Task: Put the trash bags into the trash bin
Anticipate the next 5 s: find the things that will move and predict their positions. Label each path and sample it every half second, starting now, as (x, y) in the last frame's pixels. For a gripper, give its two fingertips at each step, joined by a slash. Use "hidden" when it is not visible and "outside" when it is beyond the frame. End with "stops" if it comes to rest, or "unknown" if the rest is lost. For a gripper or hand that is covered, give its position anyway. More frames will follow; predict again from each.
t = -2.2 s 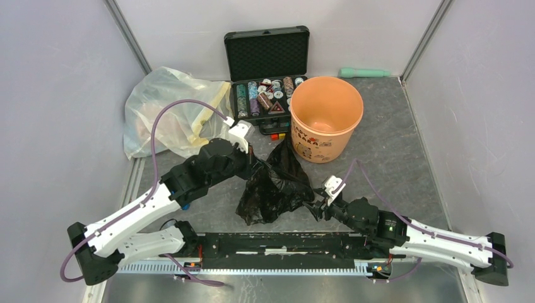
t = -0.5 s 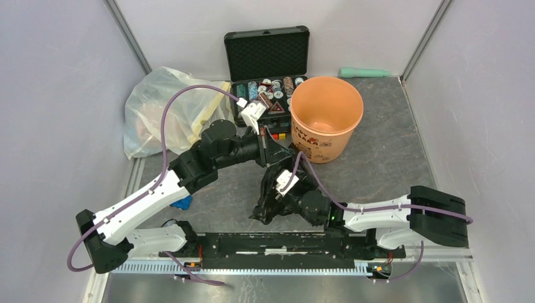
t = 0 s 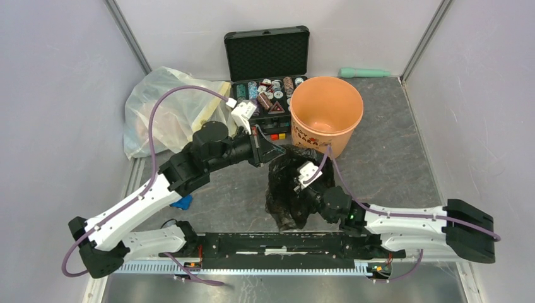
black trash bag: (298, 184) (297, 183) (290, 179) (289, 179) (290, 179) (290, 180) (286, 181) (284, 183) (293, 184) (294, 182) (296, 180)
robot's left gripper: (285, 150)/(285, 150) (292, 150)/(292, 150) (293, 150)/(293, 150) (294, 152)/(294, 152) (287, 159)/(287, 159) (279, 176)/(279, 176) (279, 177)/(279, 177) (292, 159)/(292, 159) (302, 155)/(302, 155) (303, 157)/(303, 157) (299, 166)/(299, 166)
robot's right gripper: (289, 169)/(289, 168) (288, 195)/(294, 184) (284, 233)/(284, 233) (280, 253)/(280, 253) (275, 235)/(275, 235) (275, 226)/(275, 226) (276, 192)/(276, 192) (278, 182)/(278, 182) (277, 172)/(277, 172) (277, 169)/(277, 169) (272, 169)/(272, 169)

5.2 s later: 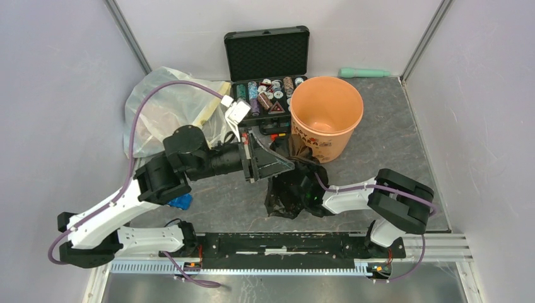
black trash bag: (296, 179) (295, 177) (295, 175) (295, 179) (284, 179) (282, 186) (264, 163) (285, 141) (316, 100) (338, 62) (328, 84)
robot's left gripper: (294, 165)/(294, 165) (285, 157)/(285, 157) (282, 144)/(282, 144) (282, 149)/(282, 149) (259, 137)/(259, 137) (250, 138)/(250, 138) (249, 122)/(249, 122) (341, 92)/(341, 92) (341, 43)/(341, 43) (312, 22)/(312, 22) (302, 48)/(302, 48)
robot's right gripper: (273, 170)/(273, 170) (272, 172)/(272, 172) (280, 180)/(280, 180) (273, 184)/(274, 183) (272, 189)/(276, 184) (273, 196)/(281, 183) (274, 178)/(285, 165) (282, 119)/(292, 112) (325, 69)/(328, 68) (336, 62)/(337, 61) (337, 78)/(338, 77)

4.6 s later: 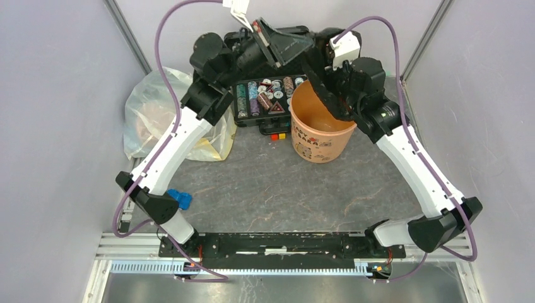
black trash bag: (335, 73) (326, 88) (317, 103) (310, 109) (306, 115) (302, 123) (300, 127) (300, 127) (301, 128) (310, 130) (318, 122)
robot's left gripper: (312, 39)/(312, 39) (295, 46)/(295, 46) (287, 79)/(287, 79) (270, 94)/(270, 94) (257, 123)/(257, 123) (250, 154)/(250, 154) (249, 163)/(249, 163) (249, 165)/(249, 165) (248, 165)/(248, 165) (253, 155)/(253, 155) (264, 132)/(264, 132)
robot's right gripper: (333, 69)/(333, 69) (337, 81)/(339, 80) (335, 103)/(349, 97) (338, 118)/(360, 109) (345, 130)/(366, 125) (343, 135)/(362, 136) (338, 125)/(354, 133) (338, 125)/(350, 134) (349, 130)/(349, 130) (364, 148)/(364, 148) (376, 149)/(376, 149)

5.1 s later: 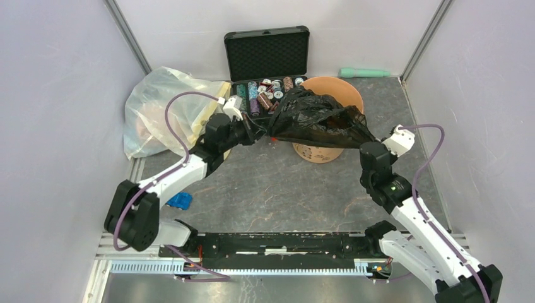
black trash bag: (318, 121) (319, 120) (318, 120) (315, 120) (314, 119) (316, 119) (318, 119) (322, 115) (326, 110) stops
robot's left gripper: (266, 130)/(266, 130) (267, 122)/(273, 121) (244, 124)/(261, 122) (245, 129)/(262, 128) (247, 129)/(264, 128) (248, 128)/(265, 128) (250, 125)/(267, 125) (263, 114)/(271, 114) (275, 106)/(280, 106) (282, 101)/(287, 101) (285, 103)/(289, 103)
robot's right gripper: (378, 148)/(378, 148) (380, 139)/(382, 140) (366, 137)/(378, 139) (353, 135)/(375, 131) (330, 119)/(351, 102) (321, 125)/(330, 101) (319, 102)/(319, 102) (325, 79)/(325, 79) (335, 67)/(335, 67) (346, 60)/(346, 60) (357, 76)/(357, 76)

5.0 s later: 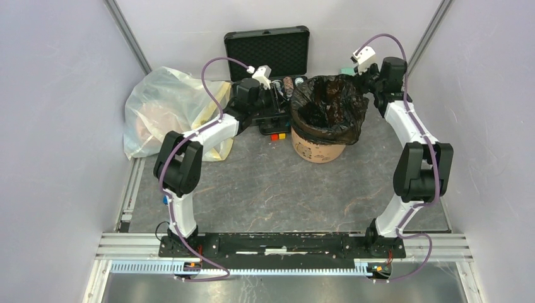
robot's left gripper: (285, 103)/(289, 103) (284, 106)/(290, 105) (273, 102)/(286, 100) (267, 107)/(280, 105) (266, 111)/(279, 109) (268, 112)/(280, 110) (269, 110)/(281, 109) (270, 110)/(281, 109) (274, 114)/(283, 113) (277, 116)/(287, 114) (281, 114)/(291, 110)
robot's right gripper: (357, 77)/(357, 77) (362, 101)/(363, 100) (378, 83)/(401, 81) (368, 106)/(383, 111) (364, 111)/(375, 120) (364, 115)/(371, 120) (366, 118)/(372, 122) (370, 123)/(370, 123) (363, 139)/(363, 139) (369, 137)/(369, 137) (369, 137)/(369, 137)

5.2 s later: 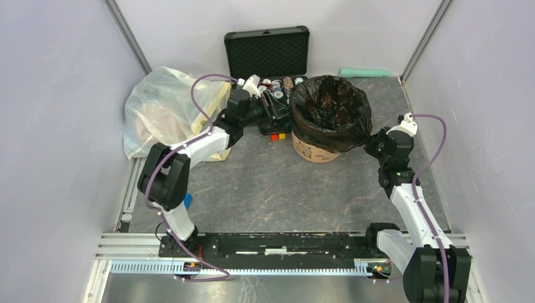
robot's left gripper: (283, 113)/(291, 110) (286, 121)/(288, 120) (284, 128)/(288, 126) (275, 122)/(284, 119) (273, 123)/(286, 121) (269, 119)/(285, 118) (273, 111)/(288, 110) (278, 115)/(293, 114) stops
robot's right gripper: (369, 137)/(369, 137) (368, 137)/(368, 137) (364, 139)/(369, 142) (379, 125)/(397, 132) (351, 96)/(351, 96) (325, 109)/(325, 109) (326, 133)/(326, 133) (326, 140)/(326, 140) (325, 145)/(325, 145) stops

